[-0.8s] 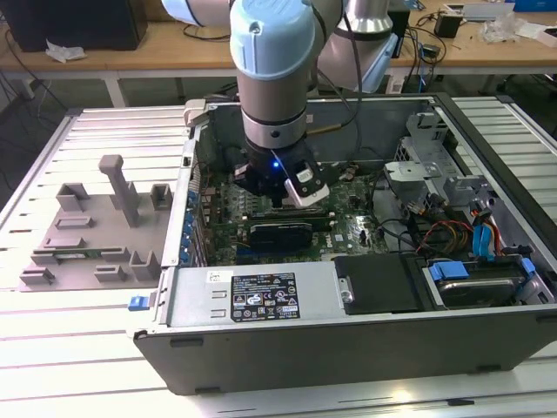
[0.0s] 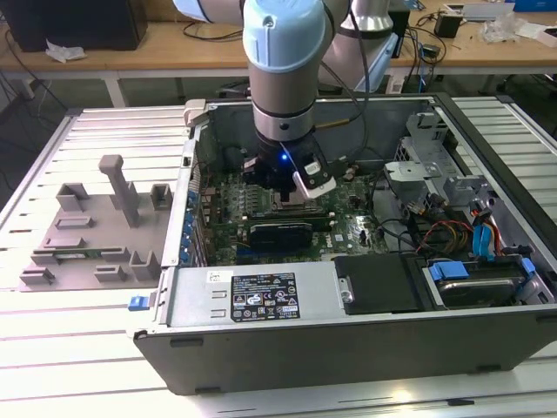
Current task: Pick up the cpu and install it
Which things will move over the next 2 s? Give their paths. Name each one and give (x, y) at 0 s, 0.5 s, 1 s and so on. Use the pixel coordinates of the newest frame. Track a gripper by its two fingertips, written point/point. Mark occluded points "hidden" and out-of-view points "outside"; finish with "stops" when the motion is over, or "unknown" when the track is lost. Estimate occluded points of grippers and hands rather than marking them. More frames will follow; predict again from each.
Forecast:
square CPU chip: (285, 197) (288, 194) (293, 192) stops
gripper: (286, 200)/(286, 200) (288, 197)/(288, 197) (294, 196)/(294, 196) stops

